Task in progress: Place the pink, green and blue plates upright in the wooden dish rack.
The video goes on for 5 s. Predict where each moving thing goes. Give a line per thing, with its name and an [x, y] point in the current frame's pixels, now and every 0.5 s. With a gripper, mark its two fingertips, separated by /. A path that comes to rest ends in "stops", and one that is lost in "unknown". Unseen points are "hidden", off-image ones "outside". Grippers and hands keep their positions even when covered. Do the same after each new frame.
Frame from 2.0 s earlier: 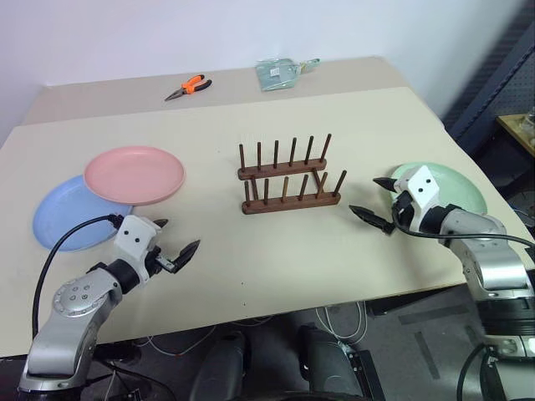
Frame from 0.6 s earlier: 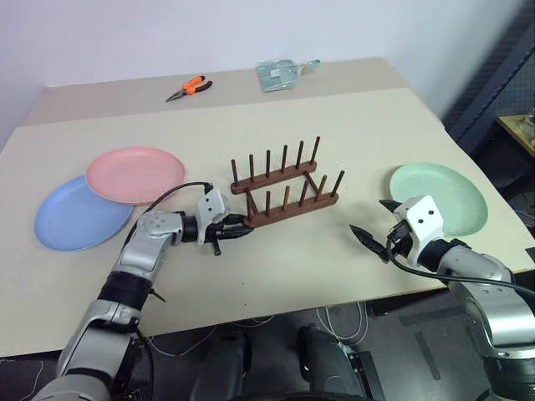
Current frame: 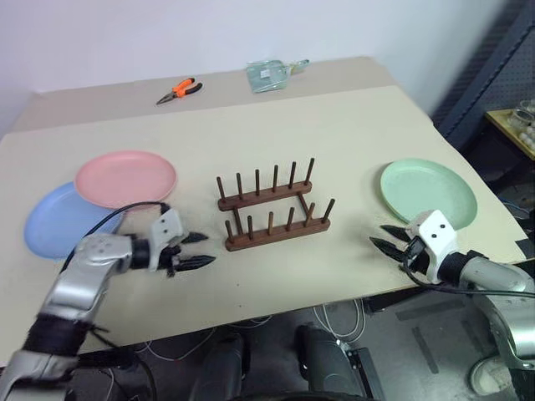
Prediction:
wooden dish rack: [273, 211] [278, 190] [280, 178] stops
pink plate: [125, 179] [136, 175] [140, 173] [140, 173] [142, 171] [232, 106] [300, 92] [339, 89] [329, 91] [325, 133] [328, 145]
green plate: [429, 195] [438, 199] [442, 202] [443, 202] [443, 202] [443, 202] [439, 200] [436, 199] [436, 199] [438, 198] [442, 200]
blue plate: [74, 218] [85, 211] [89, 208] [87, 207] [87, 206] [87, 206] [83, 210] [79, 212] [79, 212] [79, 212] [86, 208]
left gripper: [209, 237]/[216, 258] [235, 221]/[240, 229] [202, 203]/[210, 201] [102, 184]/[113, 169] [103, 180]/[107, 178] [179, 104]/[183, 103] [189, 87]/[205, 86] [140, 84]/[177, 87] [254, 192]/[273, 214] [259, 193]/[278, 216] [262, 202]/[281, 225]
right gripper: [369, 237]/[380, 226] [336, 218]/[343, 213] [312, 212]/[320, 201] [290, 225]/[304, 193] [283, 224]/[299, 188] [269, 186]/[283, 136] [281, 153]/[291, 121] [313, 130]/[321, 125] [326, 89]/[331, 90] [322, 115]/[327, 116] [369, 185]/[395, 165]

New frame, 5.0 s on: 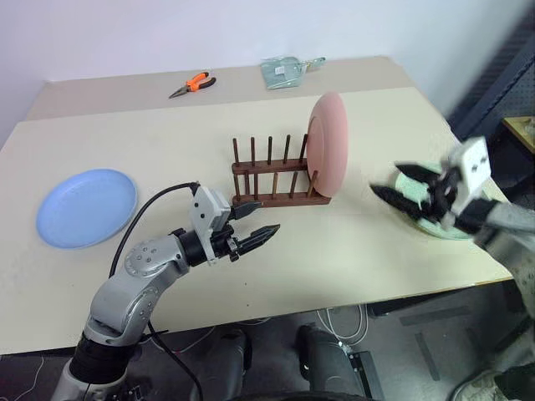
pink plate: [328, 145] [325, 144] [330, 145] [324, 144] [324, 144] [321, 144] stops
green plate: [442, 200] [444, 197] [405, 13] [278, 106] [285, 145] [281, 145] stops
blue plate: [86, 208] [86, 208] [86, 208] [83, 211] [83, 211] [79, 212] [124, 165] [168, 118] [196, 89] [193, 84] [214, 45]
left gripper: [262, 202]/[281, 225] [273, 206]/[289, 229] [241, 194]/[260, 212] [218, 200]/[238, 216] [223, 205]/[243, 221] [145, 175]/[183, 184] [141, 144]/[166, 148] [137, 113]/[150, 112] [130, 93]/[138, 87] [97, 82]/[120, 64] [96, 158]/[128, 154]
right gripper: [369, 185]/[395, 165] [405, 217]/[415, 206] [415, 0]/[423, 0] [278, 86]/[283, 87] [279, 110]/[284, 110] [278, 91]/[318, 48] [255, 124]/[280, 76] [232, 157]/[242, 105] [209, 169]/[207, 122] [203, 158]/[199, 145] [201, 67]/[215, 61]

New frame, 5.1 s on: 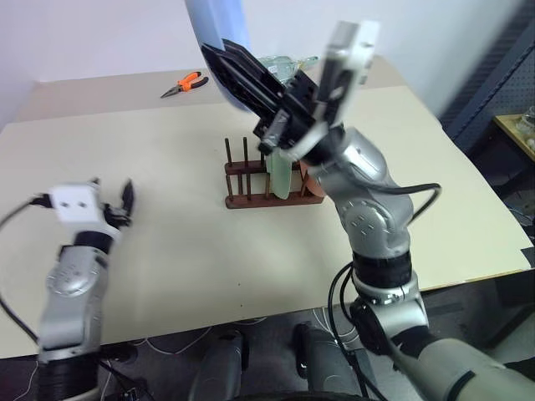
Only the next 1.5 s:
blue plate: [219, 35] [217, 87] [224, 121] [230, 150]
left gripper: [97, 178]/[130, 178] [143, 198]/[171, 201] [162, 202]/[189, 208] [178, 206]/[203, 214]
right gripper: [201, 45]/[219, 39] [208, 71]/[220, 71] [208, 86]/[223, 86] [212, 95]/[242, 90]

